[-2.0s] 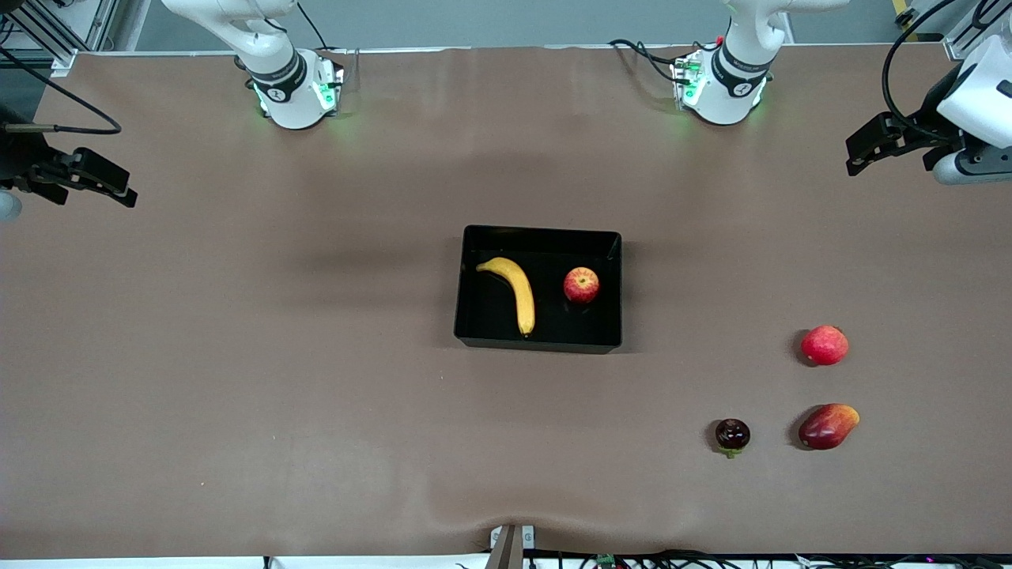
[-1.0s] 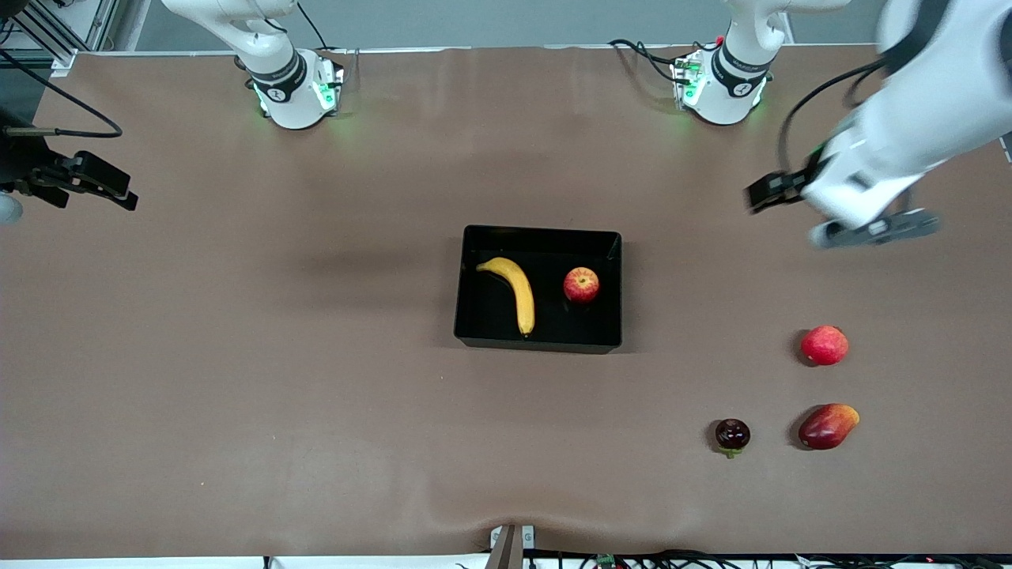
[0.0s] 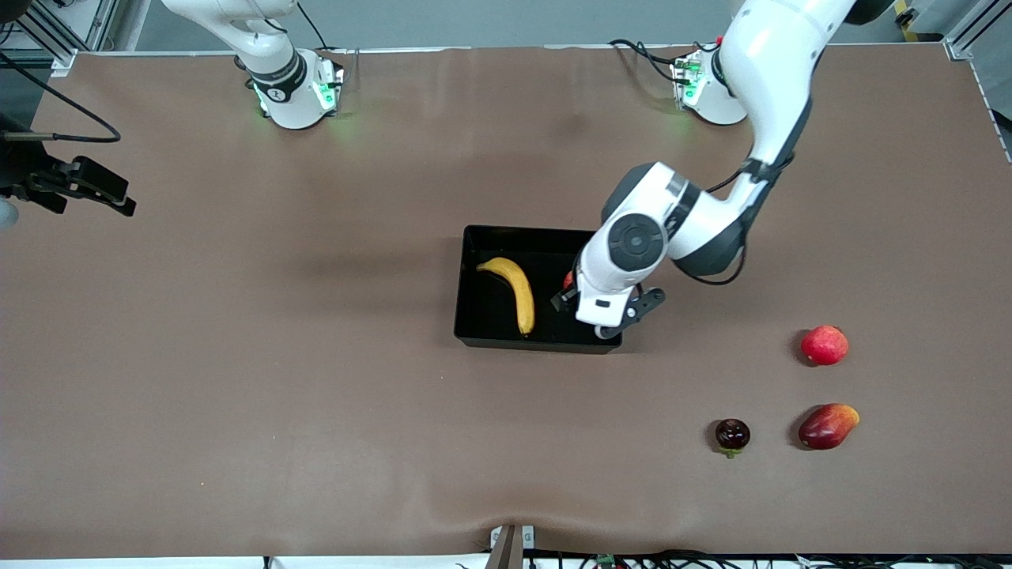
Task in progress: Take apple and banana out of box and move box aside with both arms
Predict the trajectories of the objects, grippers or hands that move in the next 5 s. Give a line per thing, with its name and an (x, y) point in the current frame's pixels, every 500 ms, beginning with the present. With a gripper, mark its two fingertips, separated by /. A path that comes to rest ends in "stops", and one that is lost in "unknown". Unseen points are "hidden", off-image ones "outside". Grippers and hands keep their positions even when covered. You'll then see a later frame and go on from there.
red-yellow apple: (582, 284) hidden hidden hidden hidden (770, 316) (771, 342) (768, 350) (769, 358) (772, 366) (775, 375)
robot's left gripper: (565, 299)/(602, 274) (563, 299)/(596, 273) (560, 295)/(593, 271) (564, 295)/(591, 275) (607, 293)/(642, 271) (739, 320)/(777, 301) (754, 352)/(787, 333) (751, 358)/(781, 338) (744, 375)/(773, 356) (756, 380)/(786, 363) (749, 383)/(787, 361)

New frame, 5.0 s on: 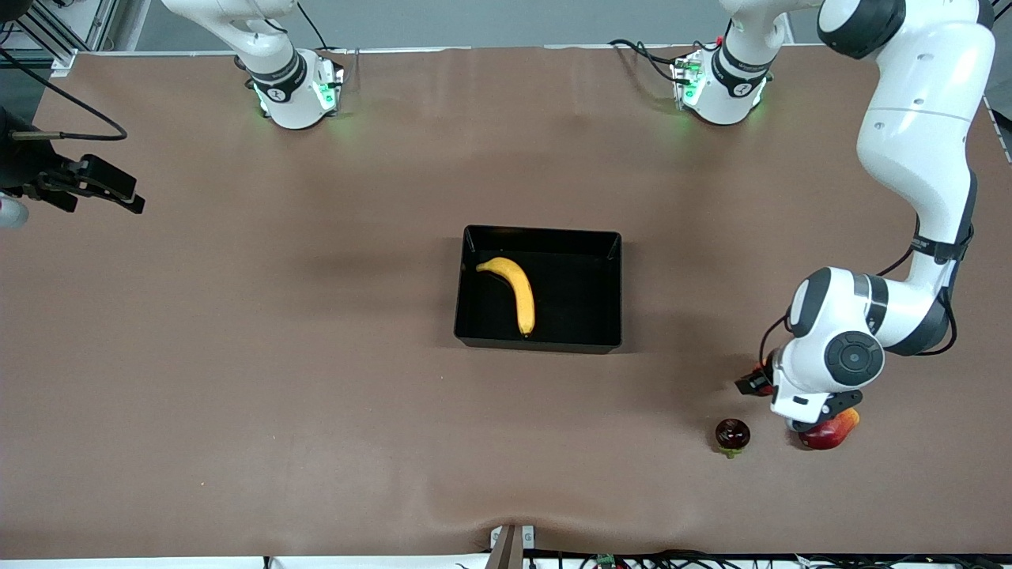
yellow banana: (516, 289) (516, 289) (516, 289) (516, 289) (514, 290) (510, 291) (506, 292) (558, 298) (610, 304) (684, 302) (750, 301)
robot's left gripper: (745, 380)/(784, 359) (651, 318)/(697, 301) (541, 279)/(585, 270) (500, 279)/(543, 275) (493, 280)/(534, 277) (489, 280)/(527, 278) (499, 284)/(516, 283) (507, 282)/(525, 280) (581, 286)/(602, 283) (705, 293)/(727, 296) (752, 293)/(770, 301)
robot's right gripper: (78, 206)/(140, 208) (78, 206)/(140, 207) (78, 206)/(140, 207) (78, 206)/(140, 207) (77, 206)/(139, 207) (77, 206)/(139, 207) (77, 206)/(139, 208) (123, 220)/(183, 218) (216, 266)/(270, 259) (326, 296)/(375, 287) (410, 297)/(455, 289)

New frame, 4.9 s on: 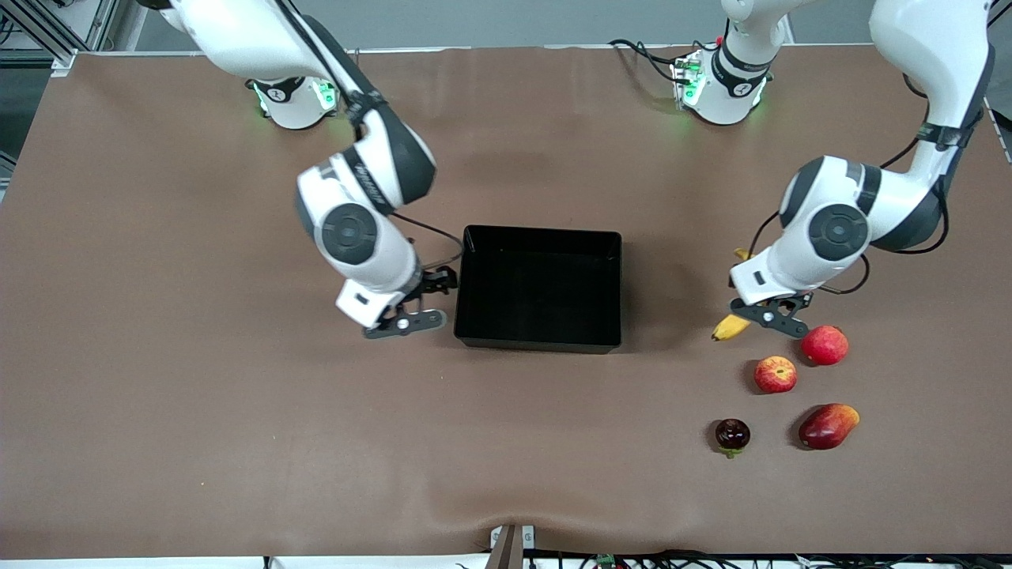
yellow banana: (748, 299) (757, 309) stops
black rectangular box: (539, 288) (539, 288) (539, 288) (535, 285) (507, 297) (374, 324) (228, 332) (200, 337) (206, 341) stops
robot's left gripper: (746, 294)/(765, 301) (753, 309)/(769, 318) (751, 317)/(778, 331) (755, 307)/(801, 325) (815, 277)/(877, 286) (862, 251)/(929, 255) (900, 222)/(968, 221) (885, 207)/(954, 202) (878, 194)/(946, 189) (873, 196)/(941, 191) (867, 197)/(935, 191)
robot's right gripper: (398, 299)/(445, 290) (435, 292)/(479, 287) (444, 294)/(479, 290) (458, 297)/(461, 297) (427, 305)/(429, 305) (287, 335)/(289, 335) (147, 344)/(149, 344) (126, 348)/(128, 348) (127, 351)/(137, 351) (75, 364)/(118, 362) (85, 353)/(134, 353)

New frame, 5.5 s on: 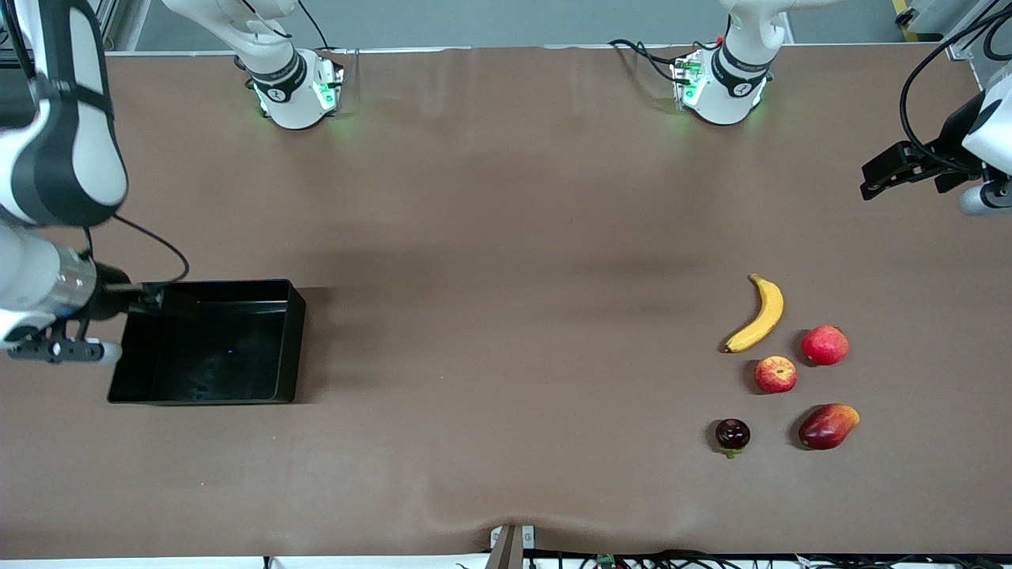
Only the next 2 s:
robot's right gripper: (142, 311)/(193, 313) (116, 233)/(173, 232) (88, 225)/(150, 219) (84, 202)/(147, 201) unknown

